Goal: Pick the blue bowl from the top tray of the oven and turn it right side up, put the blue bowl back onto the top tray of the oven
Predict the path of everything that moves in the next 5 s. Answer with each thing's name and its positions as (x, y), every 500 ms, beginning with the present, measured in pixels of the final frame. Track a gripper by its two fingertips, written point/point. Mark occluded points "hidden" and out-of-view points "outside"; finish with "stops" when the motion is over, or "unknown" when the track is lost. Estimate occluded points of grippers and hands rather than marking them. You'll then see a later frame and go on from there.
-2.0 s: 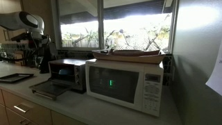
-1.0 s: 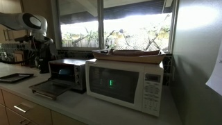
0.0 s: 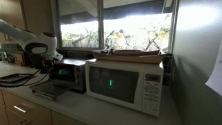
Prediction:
gripper: (50, 77)/(46, 70) (50, 77)/(46, 70) (52, 75)/(49, 67) (55, 75)/(53, 67) (55, 76)/(55, 67) (57, 78)/(57, 69) (58, 77)/(59, 68) (59, 77)/(60, 68) (60, 77)/(62, 68) (61, 76)/(62, 68) (61, 75)/(62, 70)

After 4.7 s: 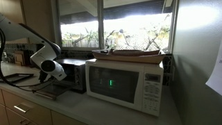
blue bowl: hidden hidden hidden hidden hidden hidden (60, 70) (58, 73) (57, 75) (56, 73) (55, 72)
gripper: (60, 76)/(62, 69) (61, 74)/(62, 69) (61, 74)/(62, 69) (61, 74)/(62, 69) (60, 74)/(61, 69) (58, 74)/(58, 69) (56, 74)/(55, 69) (55, 75)/(52, 72) (56, 75)/(52, 73) (55, 72)/(51, 72) (56, 68)/(51, 70)

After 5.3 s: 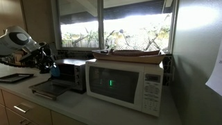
blue bowl: (55, 70) (53, 70) (52, 70) (53, 69) (54, 68) (56, 68) (58, 69) (60, 69) (62, 70) (63, 71) (64, 71)
gripper: (56, 67)/(51, 70) (53, 66)/(49, 70) (53, 66)/(49, 70) (53, 65)/(49, 69) (54, 63)/(51, 68) (56, 63)/(53, 68) (57, 65)/(55, 70) (59, 65)/(57, 70) (60, 66)/(58, 71) (61, 65)/(57, 73) (61, 64)/(56, 73)

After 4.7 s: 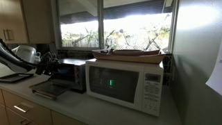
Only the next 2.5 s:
gripper: (61, 64)/(57, 73) (61, 64)/(54, 72) (60, 64)/(51, 70) (55, 61)/(44, 65) (52, 57)/(41, 60) (50, 55)/(40, 57)

